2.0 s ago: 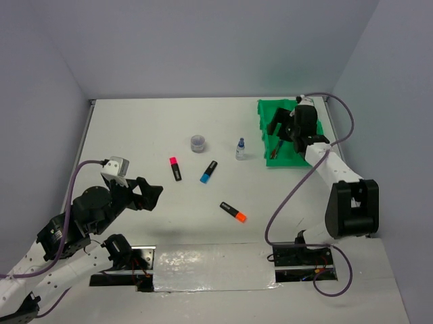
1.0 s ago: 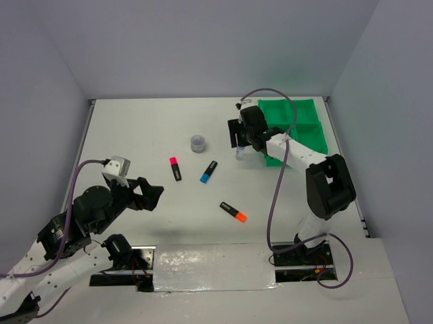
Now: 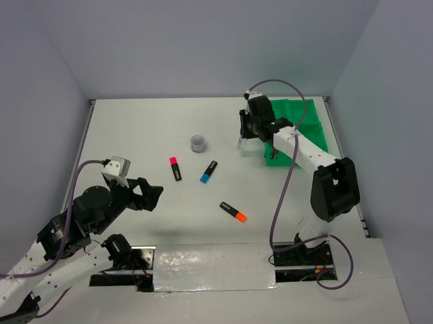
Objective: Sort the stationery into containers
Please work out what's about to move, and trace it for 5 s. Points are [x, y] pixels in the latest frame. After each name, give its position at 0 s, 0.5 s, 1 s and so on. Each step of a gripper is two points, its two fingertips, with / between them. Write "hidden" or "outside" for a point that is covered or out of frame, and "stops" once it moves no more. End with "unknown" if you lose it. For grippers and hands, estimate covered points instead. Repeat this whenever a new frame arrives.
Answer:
small clear bottle with blue cap: [242, 138] [269, 102] [274, 99] [273, 110] stops
robot's left gripper: [139, 180]/[162, 187] [138, 180]/[161, 187] [135, 181]/[157, 188] [136, 181]/[158, 188] [138, 182]/[159, 189] [134, 181]/[157, 185] [115, 183]/[141, 177] [117, 181]/[143, 176] [118, 180]/[144, 176] stops
robot's right gripper: [242, 132]/[247, 132] [278, 80]/[283, 82] [276, 93]/[281, 94] [274, 104]/[279, 105] [267, 101]/[285, 105] [248, 81]/[271, 83] [190, 141]/[208, 134] [188, 143]/[205, 136] [187, 144]/[204, 138] [196, 142]/[208, 137] [313, 82]/[327, 89]

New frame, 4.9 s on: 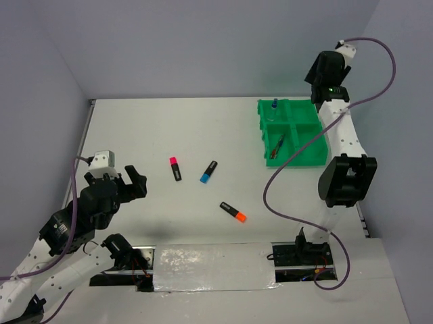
orange-capped black highlighter: [233, 212] [233, 212] [233, 212] [233, 212] [233, 212] [234, 209] [243, 186] [293, 148] [305, 147] [308, 147] [309, 146]
robot's left gripper: [119, 180]/[144, 176] [124, 180]/[149, 178] [127, 179]/[152, 178] [129, 178]/[154, 179] [126, 178]/[151, 177] [125, 178]/[150, 177] [127, 178]/[152, 178] [128, 178]/[152, 178] [129, 179]/[154, 179] [128, 178]/[153, 179] [125, 178]/[150, 178]
robot's right gripper: [313, 74]/[328, 81] [299, 99]/[312, 104] [293, 105]/[311, 112] [296, 91]/[315, 99] [222, 199]/[238, 186] [225, 218]/[240, 204] [231, 213]/[235, 210] [297, 143]/[303, 145] [311, 137]/[320, 141] [271, 128]/[293, 133] [200, 155]/[222, 160]

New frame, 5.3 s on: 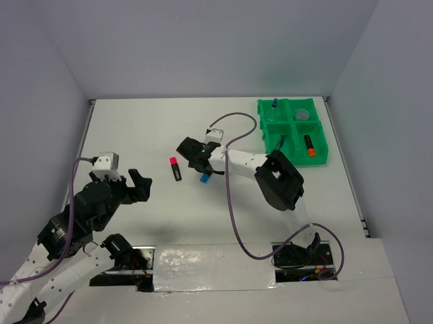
blue-capped black highlighter: [208, 171] [247, 149] [285, 127] [307, 123] [306, 137] [302, 145] stops
pink-capped black highlighter: [175, 169] [175, 169] [175, 169] [175, 169] [175, 169] [175, 169] [175, 169] [193, 162] [214, 155] [256, 147] [298, 140]
robot's left gripper: [126, 178]/[150, 178] [126, 179]/[150, 179] [126, 179]/[151, 179] [127, 179]/[151, 180] [128, 179]/[152, 180] [109, 185]/[134, 177] [100, 186]/[125, 175] [105, 183]/[130, 174] [109, 182]/[134, 175] [114, 180]/[139, 175] [116, 180]/[140, 176]
robot's right gripper: [200, 163]/[220, 167] [210, 172]/[212, 172] [254, 127]/[260, 127] [311, 124]/[316, 127] [305, 124]/[318, 130] [194, 145]/[215, 139] [165, 170]/[183, 161] [172, 167]/[181, 163] [212, 142]/[217, 140] [305, 119]/[311, 120] [311, 124]/[319, 127]

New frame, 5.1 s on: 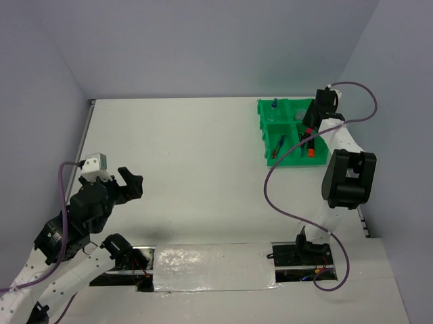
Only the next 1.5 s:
robot's left gripper: [116, 180]/[141, 176] [115, 179]/[140, 174] [95, 168]/[122, 157] [71, 179]/[99, 166]
robot's right gripper: [308, 123]/[318, 127] [296, 116]/[318, 124] [307, 150]/[335, 154] [320, 175]/[349, 176]

